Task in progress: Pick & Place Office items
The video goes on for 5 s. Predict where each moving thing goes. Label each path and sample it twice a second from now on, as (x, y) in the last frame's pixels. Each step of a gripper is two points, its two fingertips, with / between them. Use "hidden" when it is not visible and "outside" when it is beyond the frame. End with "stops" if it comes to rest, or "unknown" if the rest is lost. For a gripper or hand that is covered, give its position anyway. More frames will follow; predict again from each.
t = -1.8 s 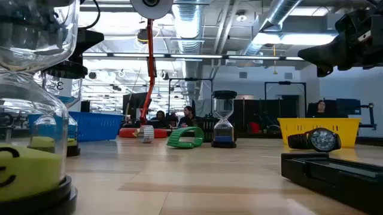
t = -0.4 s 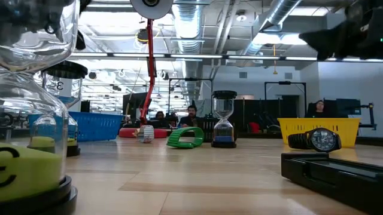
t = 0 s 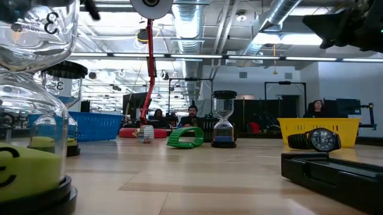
robot's left gripper: outside outside (117, 4)/(116, 1) (112, 51)/(106, 35) (102, 43)/(95, 17) outside outside outside outside outside outside
robot's right gripper: (304, 18)/(304, 18) (303, 18)/(303, 18) (303, 19)/(303, 19) (303, 19)/(303, 19) (303, 19)/(303, 19) (302, 21)/(302, 21) (302, 21)/(302, 21) (302, 21)/(302, 21) (303, 21)/(303, 21) (303, 21)/(302, 21) (298, 29)/(298, 29)

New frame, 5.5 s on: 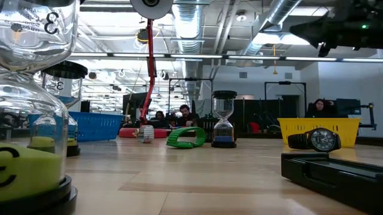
robot's left gripper: outside outside (89, 71)/(97, 62) (93, 96)/(98, 94) (75, 123)/(79, 126) (79, 122)/(86, 126) (125, 86)/(133, 81) (133, 73)/(140, 65) (136, 70)/(143, 62) stops
robot's right gripper: (289, 30)/(289, 30) (275, 27)/(275, 27) (249, 43)/(249, 43) (224, 61)/(224, 61) (218, 65)/(218, 65) (218, 66)/(218, 66) (216, 60)/(215, 63) (221, 58)/(217, 66) (223, 54)/(217, 63) (223, 56)/(217, 65) (203, 80)/(200, 85)

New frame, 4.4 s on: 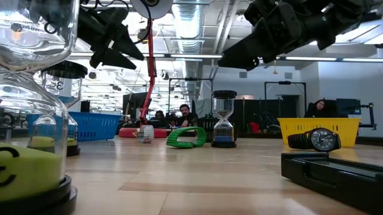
robot's right gripper: (223, 55)/(217, 63) (207, 77)/(204, 82) (207, 101)/(203, 103) (210, 104)/(206, 107) (211, 106)/(207, 108) (214, 106)/(209, 108) (219, 104)/(213, 106) (220, 107)/(214, 108) stops

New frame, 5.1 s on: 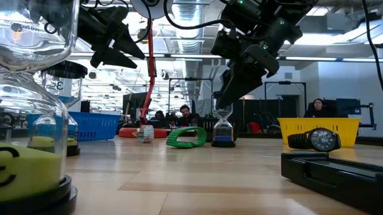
small hourglass with blue sand: (223, 119) (223, 119) (224, 119) (224, 119) (224, 119) (223, 116) (213, 98) (213, 95) (211, 91) (211, 99) (212, 107)
robot's left gripper: (137, 67)/(144, 59) (137, 67)/(144, 59) (137, 67)/(144, 59) (138, 67)/(145, 59) (138, 67)/(145, 58) (143, 56)/(146, 47) (143, 54)/(146, 46) (144, 54)/(146, 45) (144, 53)/(147, 44) stops
robot's right gripper: (218, 107)/(214, 109) (219, 107)/(214, 108) (221, 108)/(216, 110) (222, 109)/(216, 110) (222, 108)/(216, 110) (220, 108)/(216, 110) (209, 86)/(206, 90) (209, 85)/(206, 89) (208, 83)/(208, 86) (209, 90)/(211, 91) (207, 97)/(209, 97)

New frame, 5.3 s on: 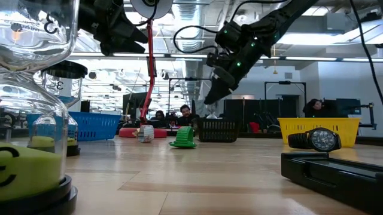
small hourglass with blue sand: (212, 112) (209, 109) (206, 106) (205, 110) (205, 115) (205, 120) stops
robot's right gripper: (205, 104)/(208, 104) (201, 97)/(204, 98) (199, 95)/(202, 96) (198, 105)/(202, 106) (198, 108)/(201, 109) (196, 106)/(201, 107) (204, 85)/(206, 89) (231, 61)/(229, 70) (276, 46)/(262, 62) (306, 74)/(296, 91) (300, 134)/(305, 137)

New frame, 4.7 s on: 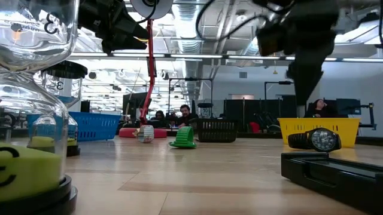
black wristwatch: (315, 140) (322, 140) (330, 141) (342, 141) (349, 141) (351, 141) (352, 141) (352, 141) (349, 141) (346, 141) (314, 105)
robot's right gripper: (300, 94)/(299, 107) (303, 146)/(307, 145) (304, 145)/(306, 145) (319, 145)/(312, 145) (334, 145)/(317, 144) (348, 132)/(317, 133) (355, 132)/(321, 131) (369, 145)/(332, 143) (342, 147)/(321, 145) (332, 145)/(323, 144) (305, 95)/(299, 94)

